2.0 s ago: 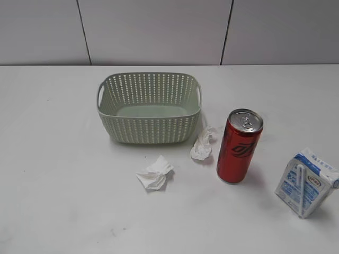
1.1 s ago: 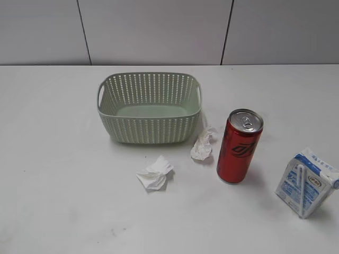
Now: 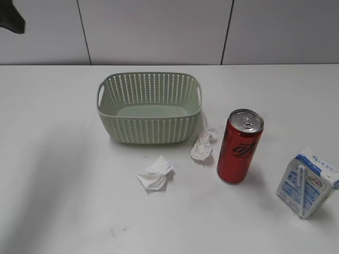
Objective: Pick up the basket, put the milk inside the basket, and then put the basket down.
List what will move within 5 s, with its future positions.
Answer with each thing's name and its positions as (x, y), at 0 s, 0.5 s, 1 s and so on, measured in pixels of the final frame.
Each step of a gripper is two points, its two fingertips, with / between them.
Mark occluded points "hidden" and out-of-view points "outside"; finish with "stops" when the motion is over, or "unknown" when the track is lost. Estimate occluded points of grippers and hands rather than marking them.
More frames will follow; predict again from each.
green plastic basket: (149, 108) (149, 108) (149, 108) (150, 109) (149, 106) (143, 79) (112, 116) (90, 168) (88, 175) (88, 177) (87, 181)
blue and white milk carton: (307, 183) (307, 183) (307, 183) (307, 183) (307, 183) (307, 183) (307, 183) (307, 183) (307, 183) (309, 184) (321, 153)
robot's left gripper: outside/(18, 35) (69, 63)/(95, 66) (86, 97)/(110, 100) (100, 106)/(116, 107) (110, 110)/(110, 110) (95, 69)/(95, 69) (44, 123)/(44, 123) (33, 170)/(33, 170) (30, 174)/(31, 174) (30, 174)/(30, 174) (29, 176)/(29, 176)
robot's right gripper: outside outside outside outside outside outside outside outside (316, 163)/outside (308, 184)/(327, 175) (330, 160)/outside

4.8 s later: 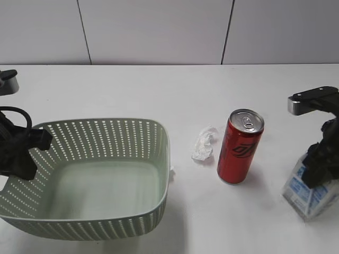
green plastic basket: (87, 179) (86, 186) (87, 184) (87, 183) (88, 184) (86, 192) (89, 186) (101, 159) (113, 131) (127, 103) (136, 105)
blue and white milk carton: (314, 185) (332, 91) (197, 88) (118, 144) (117, 163) (112, 180) (115, 173) (125, 147) (135, 121) (145, 93) (152, 96)
robot's left gripper: (29, 176)/(29, 176) (32, 181)/(32, 181) (34, 179)/(34, 179) (34, 179)/(34, 179) (34, 179)/(34, 179) (31, 184)/(31, 184) (33, 185)/(33, 185) (34, 185)/(34, 185) (52, 136)/(52, 136) (81, 91)/(81, 91) (96, 105)/(96, 105)
robot's right gripper: (316, 182)/(330, 176) outside (208, 20)/(224, 10) (110, 144)/(124, 129) (102, 163)/(126, 140) (99, 136)/(130, 111) (225, 32)/(256, 27) (338, 41)/outside outside outside outside

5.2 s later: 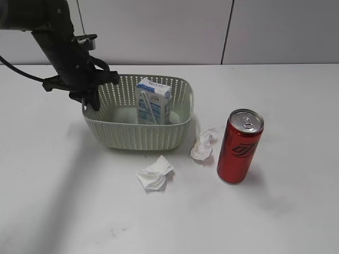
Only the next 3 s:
robot's left gripper: (97, 108)/(97, 108) (98, 111)/(106, 110) (81, 95)/(111, 89) outside/(29, 73) outside outside outside

